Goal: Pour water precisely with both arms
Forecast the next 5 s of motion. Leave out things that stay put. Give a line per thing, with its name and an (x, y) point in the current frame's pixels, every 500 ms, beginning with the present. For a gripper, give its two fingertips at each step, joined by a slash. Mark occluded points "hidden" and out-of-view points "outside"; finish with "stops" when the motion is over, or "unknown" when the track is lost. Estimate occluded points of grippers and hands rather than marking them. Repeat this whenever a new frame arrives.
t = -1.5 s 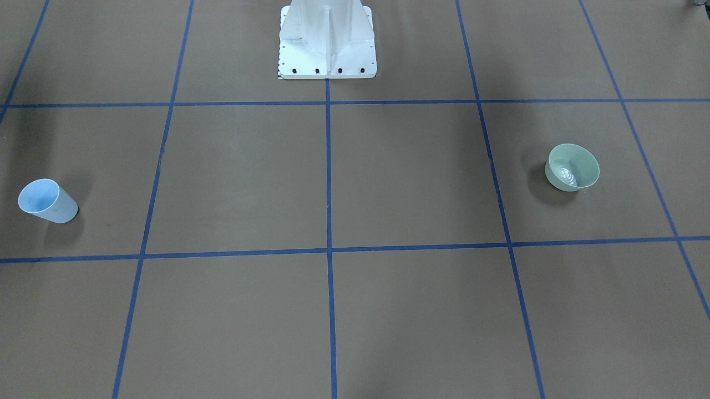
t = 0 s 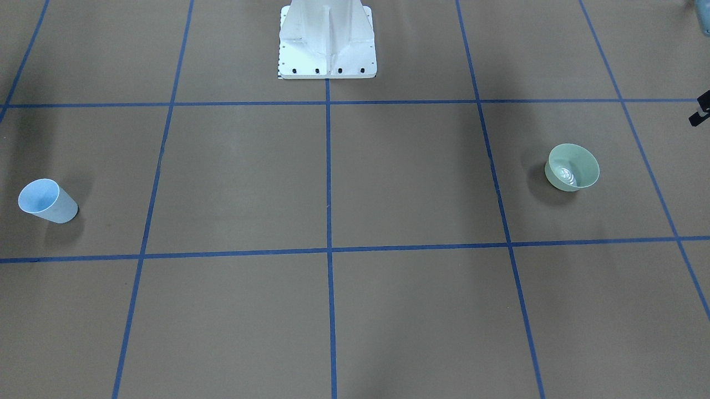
pale green bowl: (572, 167) (572, 167) (572, 167) (572, 167) (570, 168) (558, 170) (542, 173) (473, 174) (352, 169) (343, 169) (333, 170)
robot's left gripper: outside/(694, 123) (703, 135)/(664, 129) (656, 159)/(620, 153) (631, 169)/(597, 165) (615, 174)/(583, 170) (595, 174)/(585, 173) (560, 177)/(559, 177) (470, 177)/(469, 177) (378, 167)/(377, 167) (350, 166)/(349, 166) (351, 167)/(350, 167)

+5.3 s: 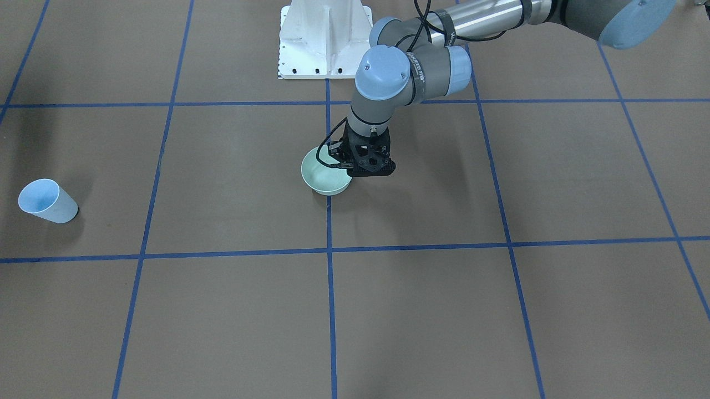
robot's left gripper: (353, 169)/(352, 169) (363, 169)/(343, 169) (410, 154)/(371, 153) (451, 148)/(413, 149) (475, 154)/(437, 157) (520, 161)/(481, 161) (526, 161)/(486, 161) stops
robot's right gripper: outside outside outside outside outside (6, 140)/outside (28, 151)/outside (43, 167)/(2, 190) (54, 178)/(13, 201) (59, 186)/(18, 209) (65, 192)/(25, 213)

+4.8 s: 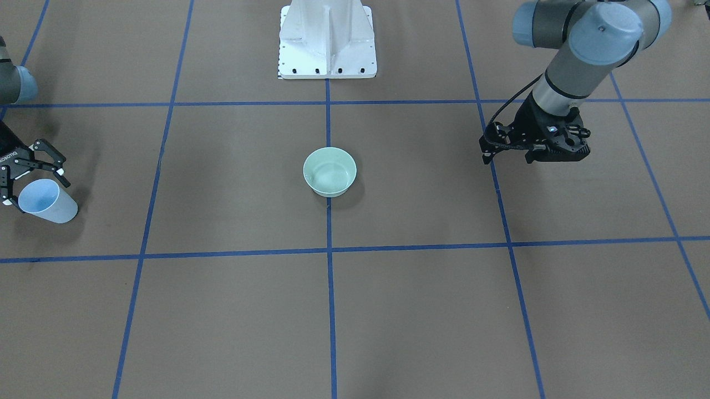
light blue cup: (48, 201) (60, 202) (73, 204) (102, 200) (178, 179) (245, 163) (269, 155) (282, 149) (291, 146) stops
robot's left gripper: (526, 161)/(487, 161) (526, 161)/(487, 161) (530, 157)/(491, 157) (534, 159)/(495, 159) (540, 166)/(500, 166) (543, 170)/(503, 170) stops
robot's right gripper: (63, 190)/(22, 212) (64, 196)/(33, 213) (78, 194)/(47, 213) (123, 197)/(89, 216) (191, 177)/(161, 196) (255, 161)/(229, 178) (291, 148)/(267, 163) (296, 145)/(274, 159) (299, 145)/(281, 160) (305, 150)/(290, 164) (300, 146)/(288, 159)

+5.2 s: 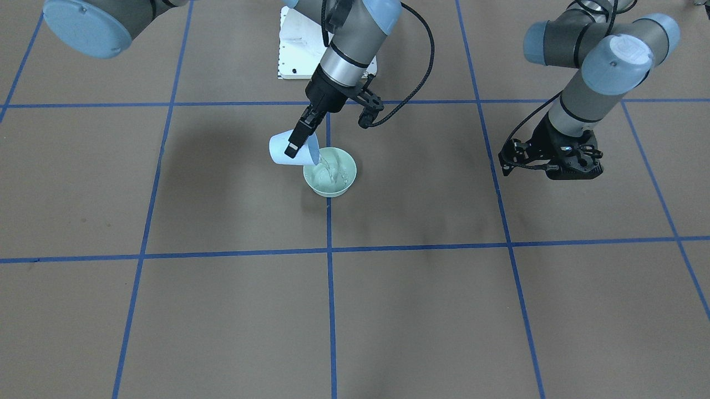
light blue cup: (295, 149) (300, 149) (304, 149) (286, 141) (254, 136) (179, 148) (96, 170) (49, 182) (46, 183) (49, 185) (44, 189)
robot's right gripper: (297, 144)/(286, 158) (292, 142)/(284, 155) (306, 145)/(295, 156) (306, 141)/(287, 151) (265, 136)/(235, 146) (193, 149)/(158, 159) (117, 169)/(84, 183) (46, 181)/(14, 196) (42, 181)/(10, 197) (61, 180)/(32, 197) (56, 186)/(25, 202)

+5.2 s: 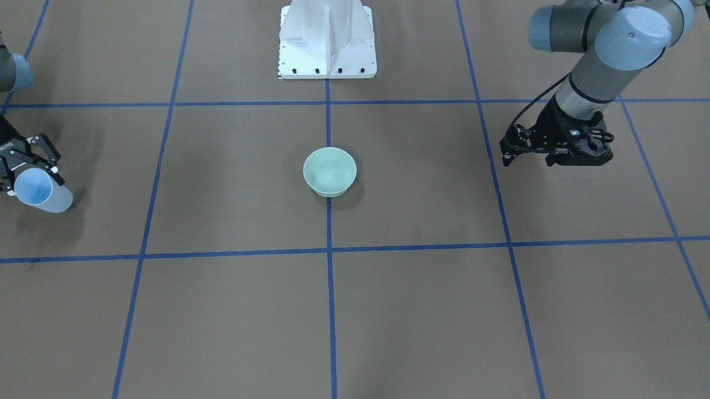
robot's left gripper: (547, 164)/(506, 163) (546, 163)/(506, 162) (547, 162)/(507, 162) (546, 163)/(506, 162) (545, 162)/(505, 162) (536, 160)/(496, 161) (457, 155)/(419, 157) (389, 166)/(350, 169) (371, 169)/(335, 172) (367, 171)/(335, 174) (350, 173)/(350, 173)
robot's right gripper: (56, 187)/(25, 202) (59, 186)/(25, 203) (61, 186)/(25, 204) (61, 180)/(20, 201) (42, 159)/(2, 179) (24, 156)/outside outside outside outside outside outside

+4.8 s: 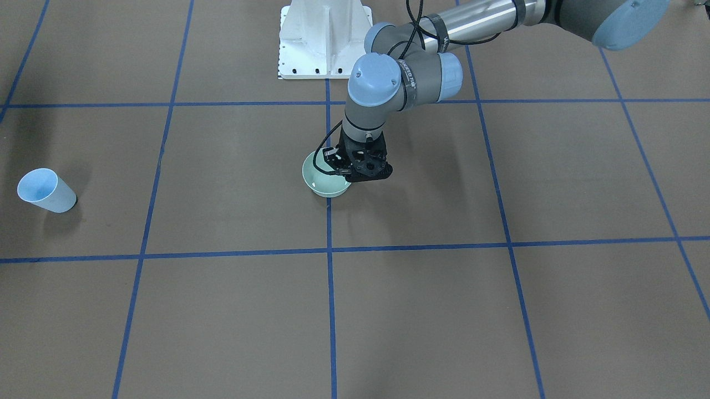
pale green bowl: (328, 172) (324, 175) (423, 169) (503, 166) (558, 165) (581, 169) (585, 174) stops
robot's left gripper: (355, 173)/(345, 174) (359, 170)/(359, 170) (446, 162)/(445, 162) (552, 164)/(551, 164) (594, 163)/(593, 162) (607, 168)/(606, 168) (613, 169)/(602, 170) (665, 168)/(628, 164) outside/(696, 155) outside outside

